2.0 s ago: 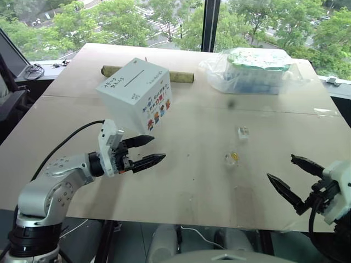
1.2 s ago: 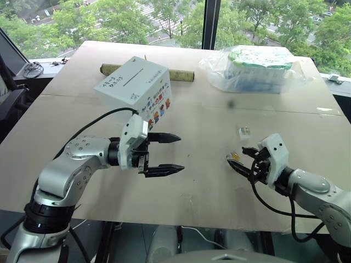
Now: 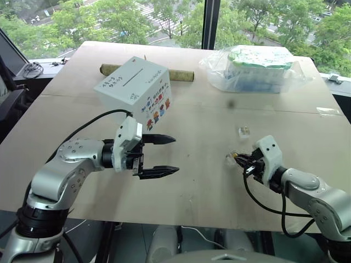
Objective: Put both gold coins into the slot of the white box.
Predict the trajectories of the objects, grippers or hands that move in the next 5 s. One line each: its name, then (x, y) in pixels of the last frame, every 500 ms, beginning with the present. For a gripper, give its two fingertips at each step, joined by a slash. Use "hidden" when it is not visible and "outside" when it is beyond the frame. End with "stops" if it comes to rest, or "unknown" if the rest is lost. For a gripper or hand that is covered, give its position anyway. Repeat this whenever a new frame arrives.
gold coin: (235, 156) (237, 147) (214, 129) (208, 130) (205, 132) (204, 133) (194, 117) (157, 72) (131, 68) (130, 70) (128, 71)
left gripper: (176, 140)/(179, 169) (177, 138)/(182, 162) (195, 121)/(199, 132) (207, 125)/(209, 138) (205, 129)/(208, 139) (204, 132)/(208, 139) (194, 118)/(198, 122) (158, 75)/(161, 77) (131, 71)/(134, 73) (130, 73)/(133, 76) (128, 74)/(131, 76)
right gripper: (234, 157)/(237, 155) (235, 148)/(239, 146) (212, 130)/(217, 126) (207, 132)/(212, 127) (203, 134)/(208, 129) (203, 136)/(208, 130) (205, 140)/(213, 119) (213, 120)/(228, 91) (219, 116)/(235, 85) (217, 116)/(232, 84) (217, 116)/(233, 84)

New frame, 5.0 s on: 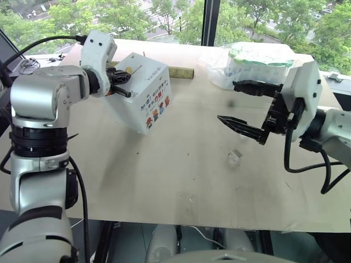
left gripper: (128, 74)/(131, 76) (128, 75)/(131, 76) (129, 75)/(132, 77) (129, 75)/(132, 77) (129, 75)/(132, 77) (129, 75)/(132, 77) (130, 76)/(132, 77) (127, 75)/(135, 78) (159, 79)/(176, 90) (187, 116)/(195, 141) (185, 120)/(192, 146)
right gripper: (217, 116)/(233, 84) (218, 118)/(234, 86) (218, 118)/(234, 87) (218, 119)/(234, 87) (220, 119)/(236, 87) (221, 119)/(237, 88) (222, 119)/(238, 88) (223, 120)/(238, 89) (231, 117)/(249, 92) (241, 124)/(250, 122) (242, 128)/(247, 126)

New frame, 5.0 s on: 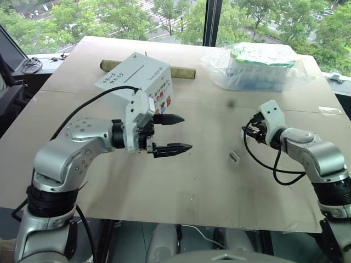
gold coin: hidden hidden (244, 101) (218, 98) (205, 105) (205, 105) (162, 66) (136, 54) (135, 62) (134, 70) (133, 71)
left gripper: (185, 120)/(192, 146) (184, 122)/(192, 147) (187, 111)/(197, 128) (199, 103)/(205, 114) (205, 103)/(210, 112) (203, 105)/(208, 112) (163, 68)/(167, 71) (135, 56)/(139, 58) (134, 64)/(138, 66) (133, 72)/(136, 74) (133, 74)/(136, 75)
right gripper: (242, 128)/(247, 126) (245, 128)/(247, 126) (243, 105)/(246, 102) (217, 98)/(221, 94) (204, 107)/(208, 100) (204, 110)/(210, 101) (226, 122)/(235, 98) (233, 122)/(244, 91) (236, 114)/(249, 82) (239, 107)/(254, 73) (242, 105)/(259, 72)

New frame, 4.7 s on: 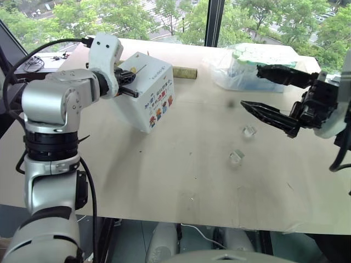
left gripper: (133, 74)/(136, 76) (133, 73)/(136, 75) (133, 73)/(136, 75) (134, 71)/(138, 73) (134, 70)/(137, 72) (133, 72)/(136, 74) (132, 73)/(135, 75) (132, 73)/(135, 75) (137, 73)/(142, 75) (150, 71)/(159, 76) (162, 70)/(175, 77)
right gripper: (240, 102)/(257, 68) (244, 106)/(260, 74) (247, 111)/(263, 79) (250, 116)/(265, 84) (252, 116)/(267, 84) (252, 115)/(268, 83) (248, 112)/(263, 80) (241, 108)/(257, 75) (240, 107)/(257, 75) (243, 113)/(259, 84) (245, 119)/(261, 93)

